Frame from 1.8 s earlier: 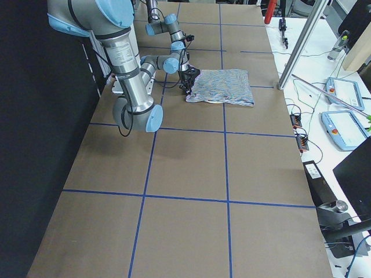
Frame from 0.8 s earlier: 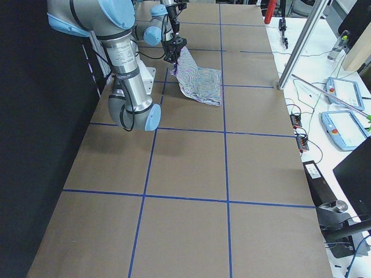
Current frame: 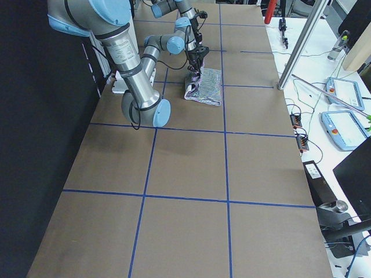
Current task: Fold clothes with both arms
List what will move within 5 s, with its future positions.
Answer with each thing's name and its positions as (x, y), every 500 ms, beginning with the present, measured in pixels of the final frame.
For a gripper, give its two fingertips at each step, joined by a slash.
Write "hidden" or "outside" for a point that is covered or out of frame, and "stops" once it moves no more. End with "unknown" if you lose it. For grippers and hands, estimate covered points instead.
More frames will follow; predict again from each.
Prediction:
robot's left gripper: (201, 49)/(201, 49) (211, 58)/(211, 59) (213, 64)/(213, 64) (213, 62)/(214, 64) (215, 52)/(216, 57) (215, 51)/(215, 56) (215, 51)/(215, 56) (215, 51)/(216, 55) (214, 52)/(215, 56) (214, 57)/(215, 63) (214, 64)/(216, 71)
robot's right gripper: (200, 75)/(200, 76) (211, 84)/(210, 84) (212, 89)/(212, 89) (214, 87)/(213, 88) (216, 75)/(211, 83) (206, 76)/(205, 84) (205, 81)/(205, 89) (218, 87)/(218, 94) (237, 85)/(237, 93) (237, 78)/(237, 87) (234, 79)/(234, 89)

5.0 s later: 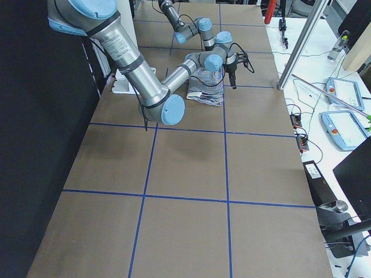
robot's left gripper: (214, 64)/(216, 70) (214, 65)/(216, 71) (212, 67)/(213, 73) (211, 68)/(212, 74) (222, 61)/(223, 68) (228, 52)/(228, 59) (221, 35)/(219, 42) (219, 7)/(215, 14) outside/(213, 5) outside outside/(205, 1)
robot's right gripper: (234, 79)/(234, 89) (234, 79)/(234, 89) (234, 79)/(234, 89) (233, 80)/(234, 90) (233, 81)/(234, 91) (232, 81)/(233, 91) (232, 89)/(235, 99) (231, 117)/(237, 130) (214, 149)/(216, 165) (205, 163)/(202, 180) (199, 168)/(195, 187)

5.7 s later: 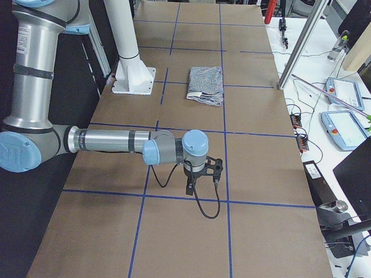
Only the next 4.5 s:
robot's right gripper: (195, 172)/(191, 191) (193, 174)/(189, 193) (194, 174)/(190, 194) (191, 178)/(190, 198) stops

